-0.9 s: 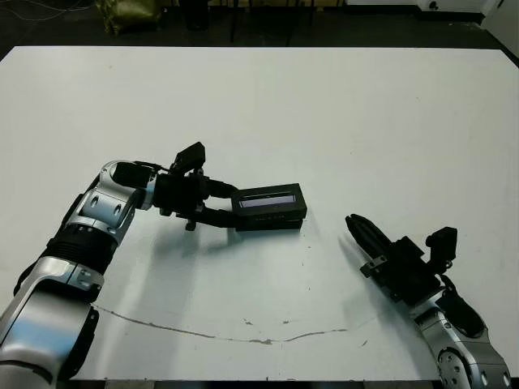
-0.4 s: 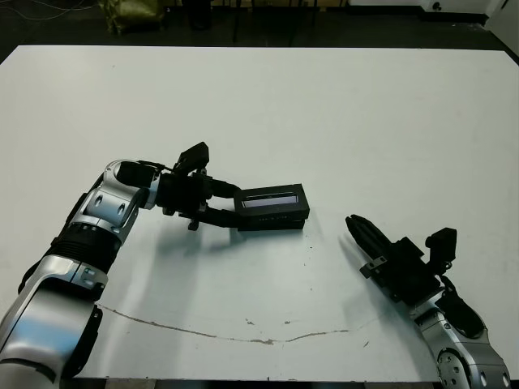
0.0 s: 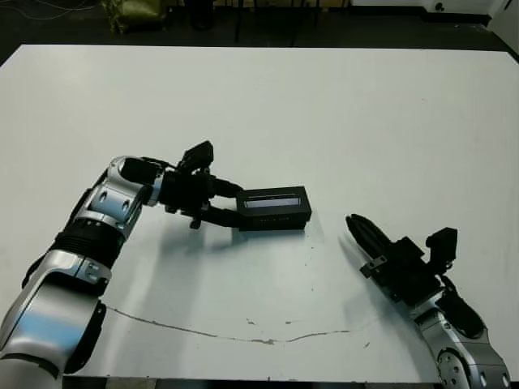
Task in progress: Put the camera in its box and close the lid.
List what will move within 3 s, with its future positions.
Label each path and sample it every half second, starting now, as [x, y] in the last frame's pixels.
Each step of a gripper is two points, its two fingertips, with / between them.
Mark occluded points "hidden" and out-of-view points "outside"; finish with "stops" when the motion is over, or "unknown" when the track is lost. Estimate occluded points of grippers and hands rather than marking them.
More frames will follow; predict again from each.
left gripper: [250, 194]/[251, 221] [253, 194]/[253, 222] [251, 195]/[252, 224] [248, 196]/[251, 226] [246, 197]/[240, 245] [202, 154]/[218, 203] [141, 157]/[166, 177]
right gripper: [345, 216]/[352, 214] [345, 217]/[351, 214] [346, 217]/[352, 214] [346, 217]/[352, 215] [346, 218]/[353, 215] [347, 217]/[354, 213] [357, 208]/[365, 206]

